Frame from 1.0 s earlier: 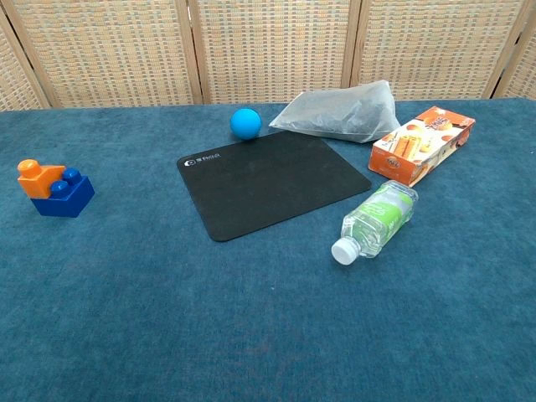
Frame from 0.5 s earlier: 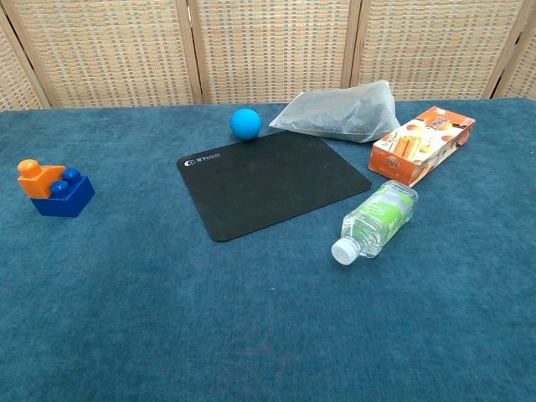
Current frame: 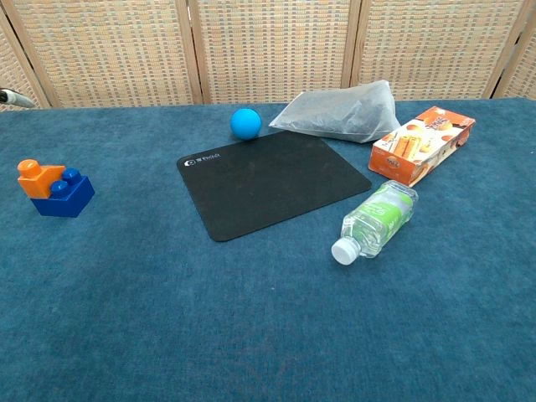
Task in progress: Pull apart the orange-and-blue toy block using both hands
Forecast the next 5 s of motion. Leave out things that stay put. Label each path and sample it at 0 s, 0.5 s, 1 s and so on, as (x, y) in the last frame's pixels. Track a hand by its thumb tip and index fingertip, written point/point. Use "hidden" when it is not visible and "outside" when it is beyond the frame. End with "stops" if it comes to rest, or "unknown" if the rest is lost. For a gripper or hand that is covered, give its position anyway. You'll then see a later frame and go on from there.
orange toy block: (41, 179) (41, 179) (39, 174) (34, 134) (62, 70) (127, 56) (204, 57) (230, 57) (253, 51) (262, 48) (269, 54)
blue toy block: (64, 193) (64, 193) (61, 189) (56, 155) (102, 86) (172, 63) (247, 64) (278, 58) (301, 43) (307, 37) (306, 33)
left robot hand: (0, 157)/(35, 106) (20, 192)/(57, 142) (34, 189)/(57, 154) (29, 148)/(39, 119) (64, 84)/(66, 59) (132, 63)/(128, 54) (209, 62)/(204, 57) (237, 58)/(229, 60) (259, 49)/(250, 64) (266, 44)/(259, 64) (268, 49)/(262, 70)
right robot hand: outside outside outside outside outside outside (525, 105)/(534, 8) (442, 97)/(462, 1) (390, 93)/(398, 0) (341, 86)/(343, 0) (309, 75)/(313, 0)

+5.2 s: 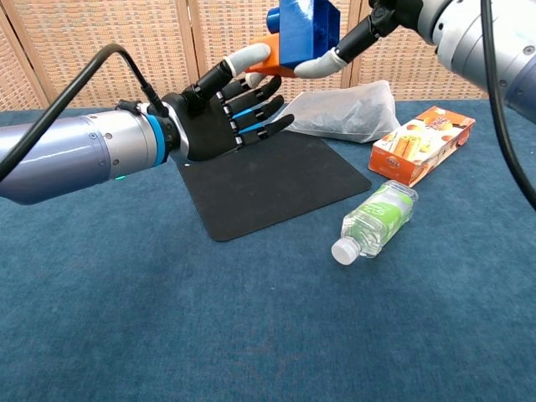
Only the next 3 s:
orange toy block: (272, 57) (257, 58) (179, 74) (112, 118) (104, 173) (95, 228) (90, 260)
blue toy block: (306, 32) (324, 31) (381, 50) (436, 112) (449, 177) (462, 241) (470, 280)
left robot hand: (269, 51)/(263, 72) (248, 54)/(244, 72) (170, 75)/(166, 73) (109, 102)/(103, 80) outside outside outside
right robot hand: (296, 71)/(301, 0) (309, 61)/(319, 0) (372, 80)/(366, 29) (427, 121)/(404, 67) outside outside outside

